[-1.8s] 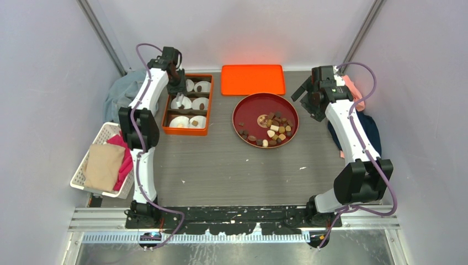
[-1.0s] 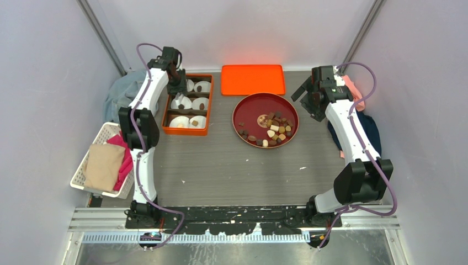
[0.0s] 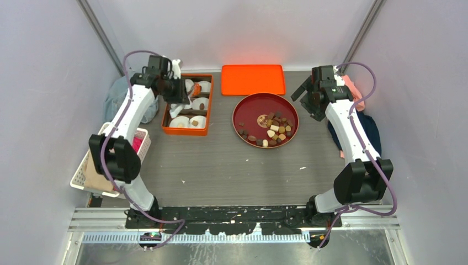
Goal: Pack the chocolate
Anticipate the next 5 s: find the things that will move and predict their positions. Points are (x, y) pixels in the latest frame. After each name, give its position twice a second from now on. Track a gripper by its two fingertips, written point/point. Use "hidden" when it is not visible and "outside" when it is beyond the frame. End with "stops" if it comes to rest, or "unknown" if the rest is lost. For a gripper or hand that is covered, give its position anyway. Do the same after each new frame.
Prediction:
orange box lid: (253, 80) (253, 80) (253, 80) (253, 80) (253, 80) (254, 80) (256, 80) (258, 69) (246, 67) (228, 75) (226, 77)
metal tongs: (184, 102) (203, 138) (215, 164) (218, 173) stops
robot's left gripper: (185, 103)/(190, 103) (207, 145)/(211, 147) (210, 161)/(217, 166) (207, 144)/(221, 154) (191, 107)/(212, 111) (187, 104)/(208, 107) (189, 104)/(210, 107) (191, 98)/(212, 99) (186, 88)/(204, 83) (193, 85)/(205, 78) (198, 85)/(200, 82)
robot's right gripper: (295, 100)/(311, 115) (294, 100)/(310, 115) (293, 100)/(309, 114) (284, 89)/(300, 101) (282, 83)/(296, 91) (284, 91)/(291, 95) (288, 94)/(288, 94) (293, 80)/(293, 80) (284, 87)/(285, 87) (268, 96)/(268, 97) (265, 101)/(265, 101)

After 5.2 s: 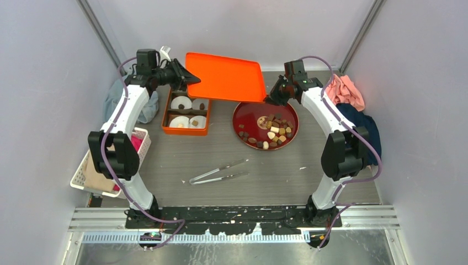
orange box lid: (225, 78) (212, 73) (184, 59) (194, 53) (196, 48) (197, 58) (188, 50) (185, 50) (184, 50) (188, 57) (192, 60)
orange box with paper cups: (188, 105) (188, 105) (188, 105) (188, 105) (188, 105) (188, 105) (188, 105) (189, 105) (191, 105) (198, 109) (200, 109)
robot's left gripper: (199, 82)/(200, 80) (190, 73)/(192, 72) (169, 57)/(172, 58) (183, 48)/(185, 51) (191, 49)/(192, 53) (193, 59)/(194, 62) (184, 53)/(185, 56) (177, 53)/(178, 56) (178, 53)/(179, 56) (181, 62)/(183, 65) (184, 63)/(185, 66)
robot's right gripper: (263, 100)/(265, 102) (263, 83)/(279, 95) (273, 83)/(289, 95) (273, 85)/(288, 96) (270, 87)/(286, 99) (234, 97)/(249, 103) (211, 112)/(225, 115) (202, 115)/(214, 118) (209, 118)/(212, 119) (218, 122)/(225, 122) (231, 77)/(241, 85)

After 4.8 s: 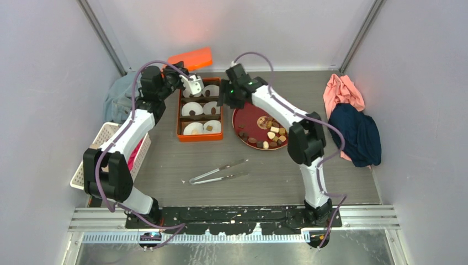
orange box lid: (190, 60) (195, 61) (197, 62) (199, 63) (204, 65) (204, 61) (204, 62) (206, 67) stops
robot's left gripper: (183, 62)/(184, 65) (189, 63)/(190, 66) (193, 66)/(194, 69) (193, 65)/(194, 68) (190, 55)/(198, 76) (187, 54)/(200, 75) (183, 48)/(201, 69) (164, 41)/(189, 56) (131, 53)/(155, 51) (157, 75)/(167, 62) (177, 96)/(180, 80)
robot's right gripper: (219, 105)/(231, 107) (235, 44)/(237, 62) (215, 49)/(215, 66) (213, 56)/(213, 60) (214, 60)/(214, 64) (215, 53)/(214, 57) (218, 43)/(217, 47) (220, 44)/(220, 48) (218, 64)/(218, 67) (217, 61)/(217, 64) (216, 61)/(216, 64)

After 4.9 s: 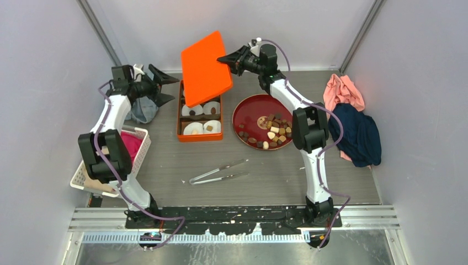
orange box lid: (205, 69) (203, 75) (200, 80) (198, 87) (199, 97) (200, 102) (200, 105) stops
robot's left gripper: (175, 97)/(179, 80) (183, 92)/(184, 78) (183, 92)/(184, 84) (181, 97)/(183, 89) (181, 102)/(184, 94) (181, 105)/(185, 97) (180, 112)/(185, 103) (177, 113)/(184, 104) stops
robot's right gripper: (216, 61)/(216, 64) (213, 67)/(213, 70) (212, 72)/(212, 74) (212, 89)/(214, 91) (212, 101)/(216, 106) (212, 107)/(218, 112) (212, 106)/(220, 112) (210, 107)/(221, 112) (215, 114)/(227, 118) (215, 110)/(231, 115) (213, 133)/(232, 131)

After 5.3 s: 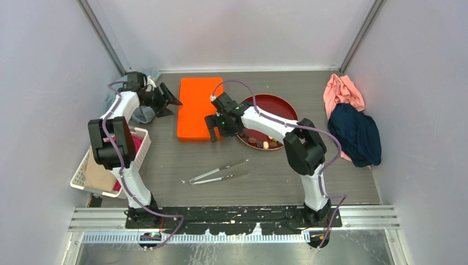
robot's left gripper: (174, 113)/(182, 104) (172, 113)/(180, 104) (173, 114)/(181, 105) (167, 122)/(176, 114) (164, 117)/(175, 110) (177, 124)/(185, 121) (176, 107)/(183, 104) (181, 90)/(188, 86) (183, 81)/(189, 77) (179, 77)/(185, 75) (181, 74)/(187, 71)
robot's right gripper: (213, 141)/(231, 135) (210, 134)/(226, 128) (207, 127)/(225, 121) (206, 112)/(224, 111) (209, 114)/(225, 113) (210, 114)/(224, 113) (214, 112)/(222, 112) (216, 108)/(216, 108) (221, 107)/(221, 107) (228, 97)/(228, 97) (230, 101)/(230, 101)

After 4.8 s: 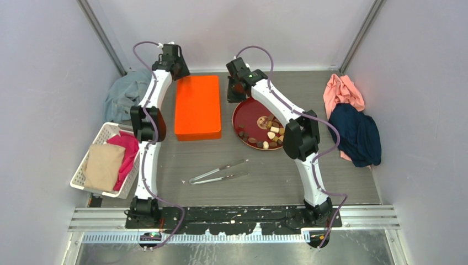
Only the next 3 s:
robot's left gripper: (182, 76)/(188, 74) (175, 57)/(181, 55) (182, 79)/(188, 76) (176, 68)/(183, 65) (183, 84)/(190, 82) (177, 71)/(185, 68) (173, 89)/(182, 86)
robot's right gripper: (230, 102)/(230, 102) (229, 101)/(229, 101) (230, 105)/(230, 105) (227, 106)/(227, 106) (214, 121)/(214, 121) (213, 110)/(213, 110) (218, 110)/(220, 110)

